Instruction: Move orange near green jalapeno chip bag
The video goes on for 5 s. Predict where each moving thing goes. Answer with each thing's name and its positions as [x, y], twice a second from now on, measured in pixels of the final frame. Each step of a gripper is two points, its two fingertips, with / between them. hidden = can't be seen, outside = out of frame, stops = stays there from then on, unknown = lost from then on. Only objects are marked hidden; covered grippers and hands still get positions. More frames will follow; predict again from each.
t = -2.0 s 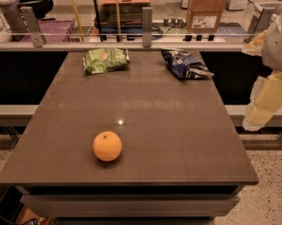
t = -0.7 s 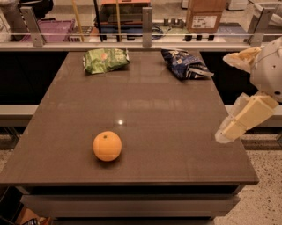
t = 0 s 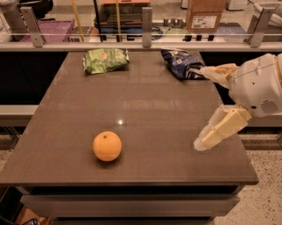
robot gripper: [200, 70]/[197, 146] [185, 78]/[180, 152] [172, 83]/[166, 158] [161, 88]/[150, 160] [151, 90]/[136, 159] [140, 93]/[121, 161] [125, 98]/[105, 166] [115, 104]/[97, 174] [109, 111]/[92, 173] [102, 121]/[90, 165] [98, 127]/[88, 157]

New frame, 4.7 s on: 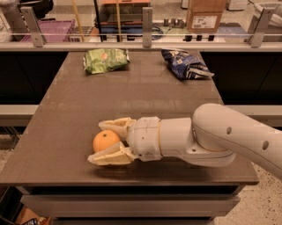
orange: [107, 145] [106, 145] [105, 145] [104, 141] [106, 128] [113, 107] [120, 85] [123, 73] [125, 64] [123, 62] [121, 62]
robot gripper: [100, 125]/[89, 159] [97, 128]/[88, 156] [95, 129]/[87, 155] [94, 126]/[87, 151] [95, 114]/[88, 139] [103, 93]/[95, 116] [111, 72]/[102, 94] [115, 61]/[106, 81] [117, 52]/[109, 71] [116, 51]/[109, 68] [115, 52]/[107, 68]

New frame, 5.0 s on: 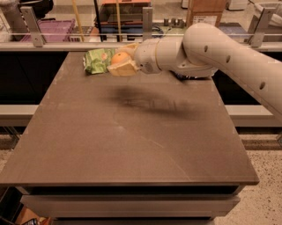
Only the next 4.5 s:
orange: [121, 62] [121, 64] [121, 65] [120, 66] [119, 65] [118, 68] [117, 71] stops
robot gripper: [115, 52]/[107, 68] [116, 53]/[107, 69] [116, 54]/[107, 70] [116, 55]/[107, 71] [115, 54]/[106, 70] [114, 59]/[105, 72] [113, 62]/[104, 74] [113, 63]/[103, 75] [113, 62]/[102, 76] [114, 62]/[102, 77]

